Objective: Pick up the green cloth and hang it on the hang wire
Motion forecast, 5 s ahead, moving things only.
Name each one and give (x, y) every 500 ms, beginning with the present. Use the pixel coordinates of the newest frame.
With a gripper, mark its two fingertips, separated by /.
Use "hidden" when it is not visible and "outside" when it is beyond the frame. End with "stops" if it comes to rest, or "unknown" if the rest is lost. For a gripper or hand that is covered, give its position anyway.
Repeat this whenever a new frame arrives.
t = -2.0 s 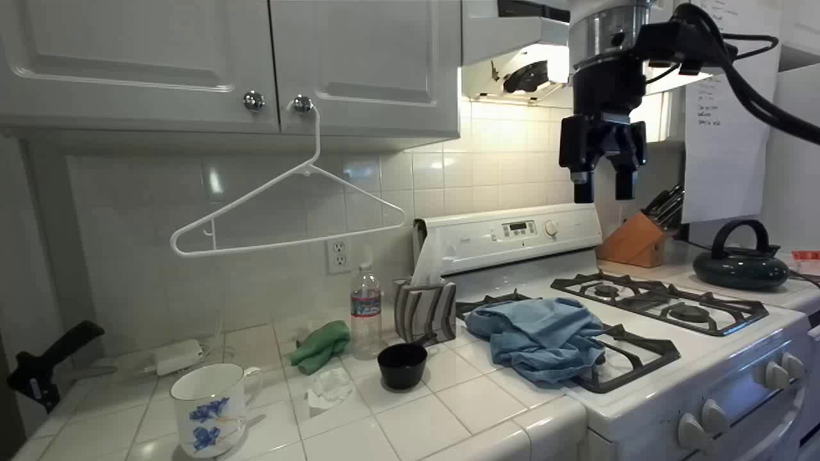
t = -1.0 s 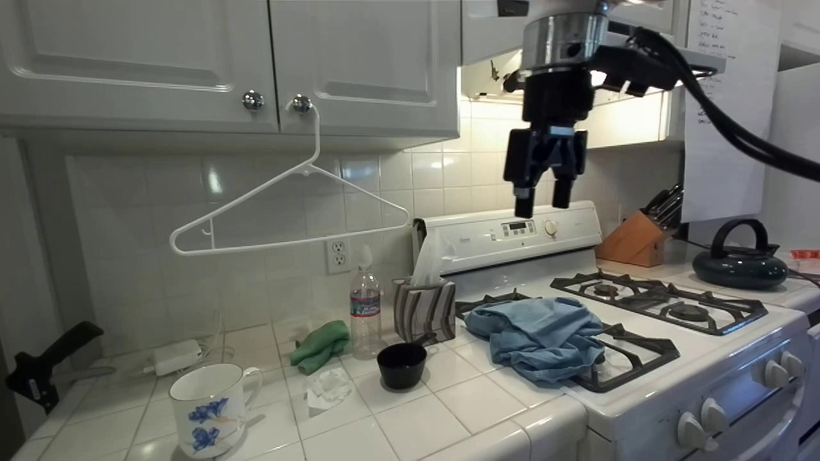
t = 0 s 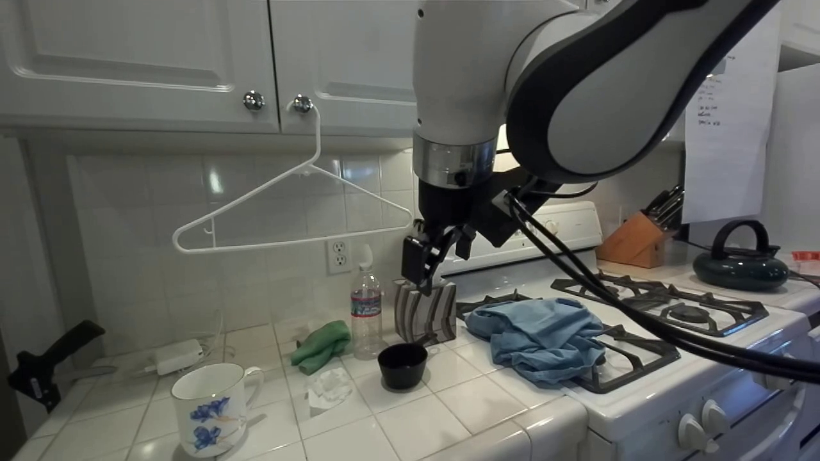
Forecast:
green cloth: (320, 346) (320, 346) (320, 346) (320, 346) (320, 346) (320, 346) (320, 346) (321, 347) (322, 348) (330, 351) (347, 357)
crumpled white tissue: (329, 389) (329, 389) (329, 389) (329, 389) (329, 389) (329, 389) (329, 389) (329, 389) (329, 389) (334, 391) (346, 396)
gripper: (459, 257)/(423, 290) (447, 262)/(411, 293) (402, 301)/(368, 327) (354, 339)/(317, 366) (323, 346)/(283, 370) (314, 345)/(273, 366) (322, 341)/(280, 361) (326, 352)/(292, 368) (319, 361)/(308, 366) (306, 359)/(303, 360) (350, 335)/(347, 337)

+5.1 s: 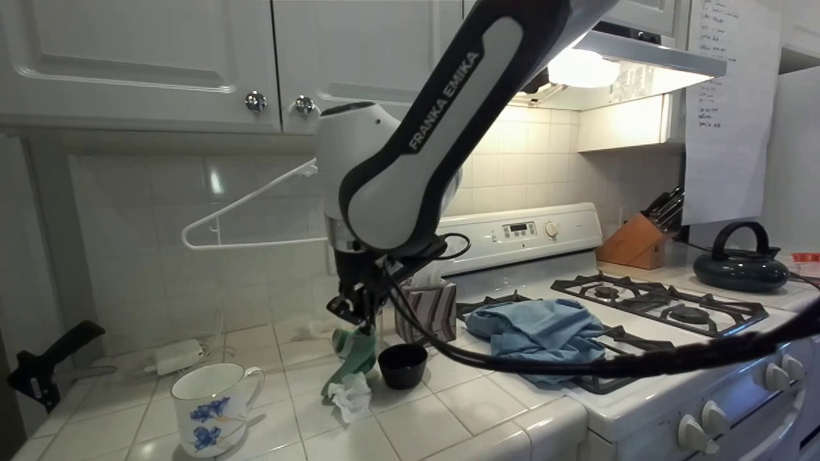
green cloth: (351, 359) (355, 317) (341, 272) (331, 238) (322, 204) (312, 202) (312, 190) (325, 214) (339, 243) (323, 242) (286, 209)
crumpled white tissue: (348, 397) (382, 406) stops
gripper: (367, 329)/(365, 331) (376, 261)/(375, 263) (344, 207)/(343, 208) (325, 130)/(323, 132) (326, 137)/(326, 139) (316, 142)/(314, 144) (324, 127)/(321, 129) (351, 162)/(349, 163) (353, 197)/(350, 197) (332, 194)/(329, 195) (293, 151)/(290, 152)

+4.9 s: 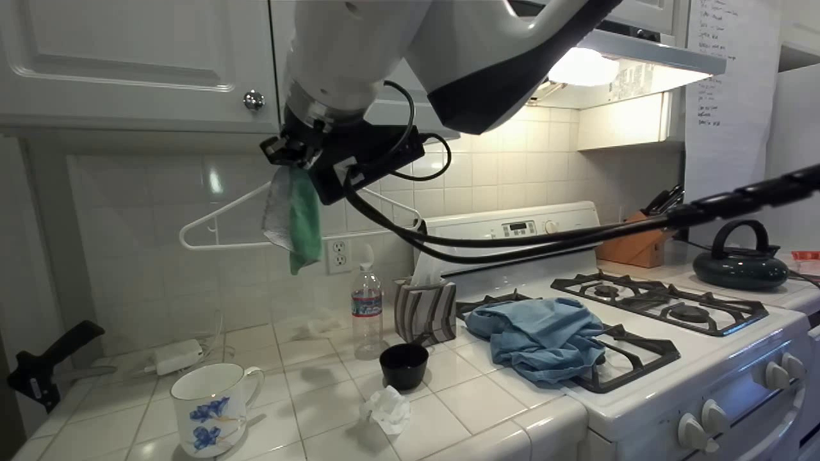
green cloth: (293, 214) (267, 195) (259, 182) (253, 169) (246, 156) (276, 168) (300, 176) (318, 195) (321, 217) (313, 233) (310, 240)
gripper: (301, 161)/(298, 163) (270, 134)/(267, 136) (263, 133)/(260, 134) (245, 124)/(242, 126) (247, 84)/(244, 85) (276, 99)/(273, 100) (302, 102)/(299, 103) (325, 129)/(322, 131) (329, 158)/(326, 159) (322, 174)/(319, 174) (319, 190)/(316, 191)

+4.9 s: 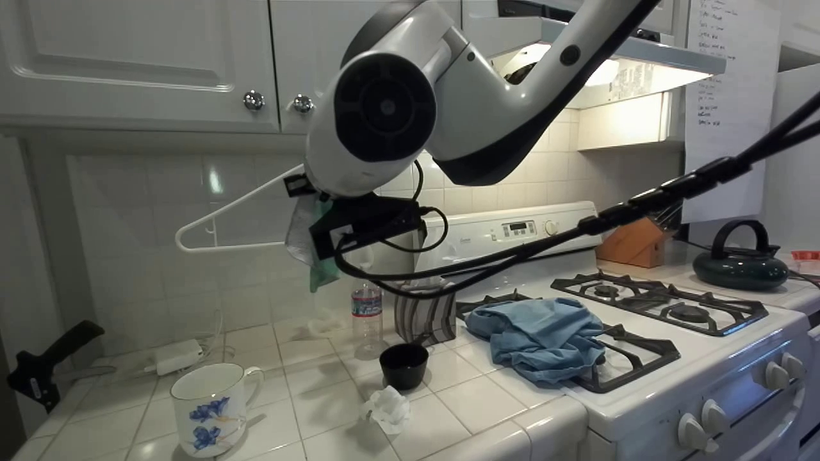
green cloth: (314, 238) (300, 244) (298, 245) (301, 244) (305, 243) (307, 243) (310, 243) (312, 243) (310, 253) (304, 268) (307, 270)
gripper: (323, 184)/(320, 185) (306, 195)/(303, 196) (308, 193)/(305, 193) (320, 181)/(317, 182) (315, 181)/(312, 182) (304, 192)/(301, 193) (330, 197)/(328, 197) (331, 202)/(322, 201) (321, 200)/(290, 198) (308, 197)/(264, 196) (312, 190)/(268, 195)

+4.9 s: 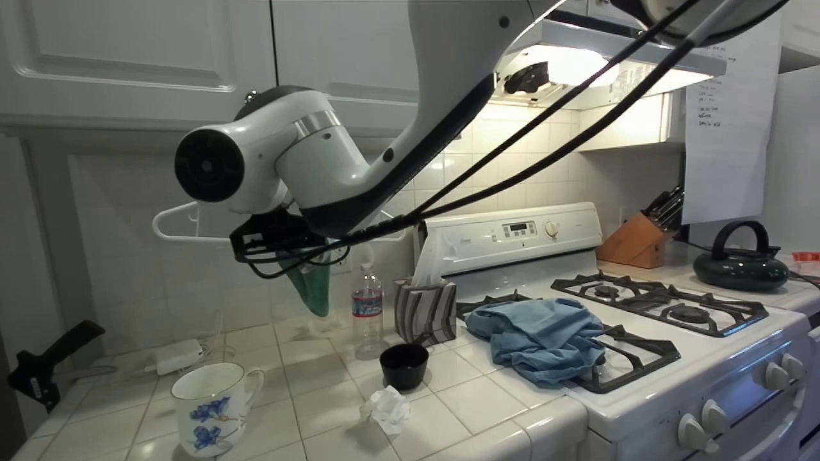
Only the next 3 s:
gripper: (311, 189)/(267, 194) (316, 206)/(271, 214) (309, 198)/(261, 208) (300, 186)/(243, 201) (322, 220)/(263, 246) (330, 245)/(271, 281) (330, 239)/(271, 274)

